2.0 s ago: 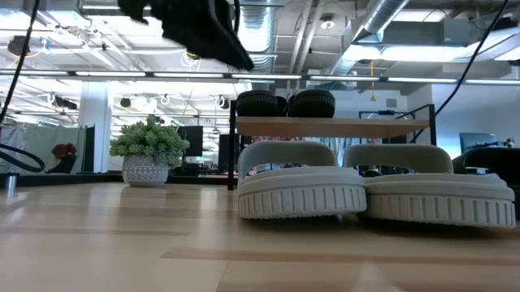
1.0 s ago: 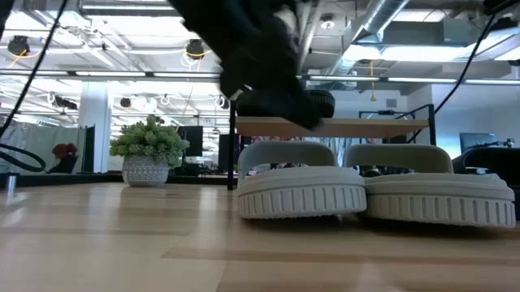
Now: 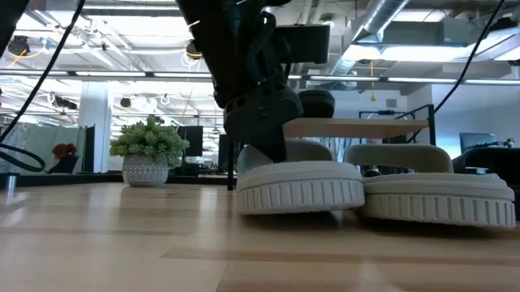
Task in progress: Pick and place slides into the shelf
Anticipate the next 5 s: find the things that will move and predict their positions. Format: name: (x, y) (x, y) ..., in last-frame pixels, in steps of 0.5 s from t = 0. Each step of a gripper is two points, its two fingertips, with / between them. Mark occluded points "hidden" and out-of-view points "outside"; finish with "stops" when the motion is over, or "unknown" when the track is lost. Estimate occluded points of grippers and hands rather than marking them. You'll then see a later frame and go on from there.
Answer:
beige slide sandal: (297, 178) (287, 160) (278, 166) (272, 171) (271, 175) stops
beige slide sandal: (421, 187) (421, 187) (421, 187) (421, 187) (421, 187) (421, 187) (421, 187) (421, 187) (416, 185) (404, 178) (392, 172)
robot's left gripper: (276, 152)/(279, 160) (274, 148)/(274, 148) (271, 153)/(271, 153) (268, 157)/(268, 161) (264, 158)/(264, 166) (265, 156)/(266, 167) (242, 100)/(245, 109) (200, 20)/(205, 26) (192, 5)/(199, 11) stops
robot's right gripper: outside outside outside outside outside outside outside (449, 62)/(440, 65) (408, 125)/(398, 121) (403, 157)/(401, 153) (381, 142)/(381, 141)

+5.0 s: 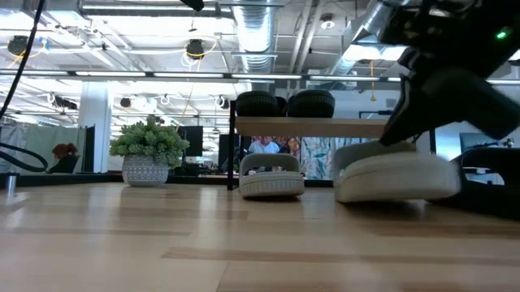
beige slide sandal: (271, 176) (271, 176) (271, 176) (260, 176) (250, 176) stops
beige slide sandal: (392, 172) (360, 173) (345, 178) (330, 178) (316, 178) stops
robot's left gripper: (192, 6)/(199, 11) (192, 6)/(199, 11) (192, 6)/(199, 11) (192, 6)/(199, 11) (192, 6)/(199, 10) (192, 6)/(200, 10) (192, 6)/(200, 10) (192, 6)/(200, 10) (199, 13)/(206, 19) (196, 64)/(199, 70) (222, 108)/(222, 108)
robot's right gripper: (381, 142)/(381, 141) (363, 146)/(363, 146) (352, 163)/(352, 163) (334, 163)/(334, 163) (322, 161)/(322, 161) (314, 161)/(314, 161) (315, 162)/(314, 160) (315, 160)/(314, 153) (328, 117)/(325, 116) (329, 80)/(328, 82) (318, 106)/(318, 107)

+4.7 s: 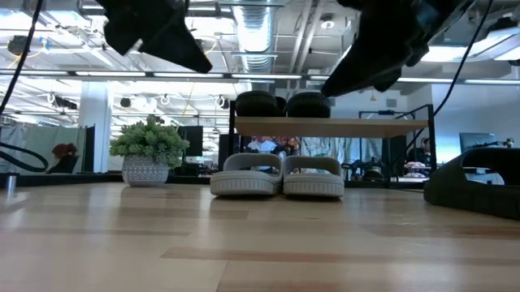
robot's left gripper: (209, 71)/(210, 73) (229, 125)/(229, 125) (237, 154)/(237, 154) (215, 174)/(215, 174) (216, 180)/(216, 180) (229, 175)/(229, 175) (232, 174)/(232, 174) (232, 173)/(232, 173) (240, 170)/(240, 170) (233, 172)/(233, 172) (202, 163)/(202, 163)
robot's right gripper: (322, 95)/(322, 96) (319, 110)/(319, 110) (317, 124)/(317, 124) (305, 163)/(305, 163) (303, 165)/(303, 165) (316, 173)/(316, 173) (346, 180)/(346, 180) (346, 185)/(346, 185) (332, 184)/(332, 184) (339, 186)/(339, 186) (339, 184)/(339, 184)

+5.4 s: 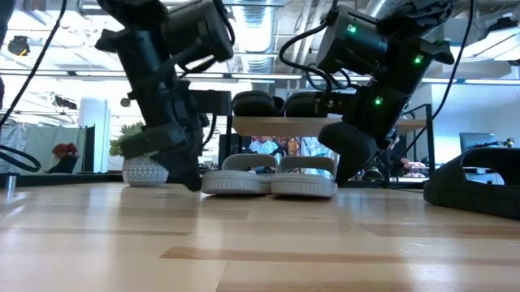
beige slide sandal: (241, 175) (251, 174) (255, 174) (255, 174) stops
beige slide sandal: (305, 177) (309, 176) (312, 177) stops
robot's left gripper: (196, 193)/(196, 193) (217, 191)/(217, 191) (223, 188)/(223, 188) (224, 188)/(224, 188) (225, 188)/(225, 188) (224, 188)/(224, 188) (225, 188)/(225, 188) (235, 183)/(235, 183) (234, 190)/(234, 190) stops
robot's right gripper: (337, 184)/(337, 184) (340, 184)/(340, 184) (341, 160)/(341, 160) (327, 151)/(327, 151) (329, 164)/(329, 164) (327, 182)/(327, 182) (323, 184)/(323, 184) (322, 187)/(322, 187) (349, 201)/(349, 201) (351, 183)/(351, 183) (345, 183)/(345, 183)

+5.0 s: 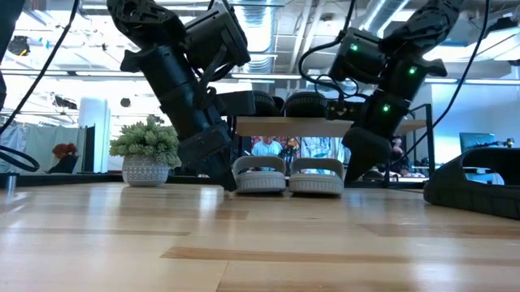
robot's right gripper: (345, 183)/(345, 183) (339, 181)/(339, 181) (331, 177)/(331, 177) (328, 176)/(328, 176) (325, 175)/(325, 175) (340, 182)/(340, 182) (350, 177)/(350, 177) (344, 187)/(344, 187) (336, 183)/(336, 183) (333, 181)/(333, 181) (332, 181)/(332, 181)

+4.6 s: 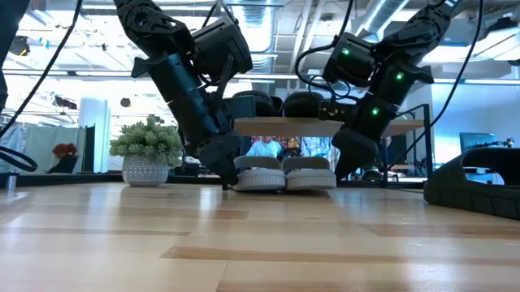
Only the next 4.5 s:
robot's left gripper: (237, 185)/(237, 185) (235, 185)/(235, 185) (231, 187)/(231, 187) (231, 187)/(231, 187) (232, 190)/(232, 190) (261, 176)/(261, 176) (275, 186)/(275, 186) stops
robot's right gripper: (332, 181)/(332, 181) (332, 180)/(332, 180) (340, 184)/(340, 184) (342, 176)/(342, 176) (337, 175)/(337, 175) (326, 170)/(326, 170) (329, 188)/(329, 188) (326, 193)/(326, 193) (323, 192)/(323, 192) (322, 191)/(322, 191)

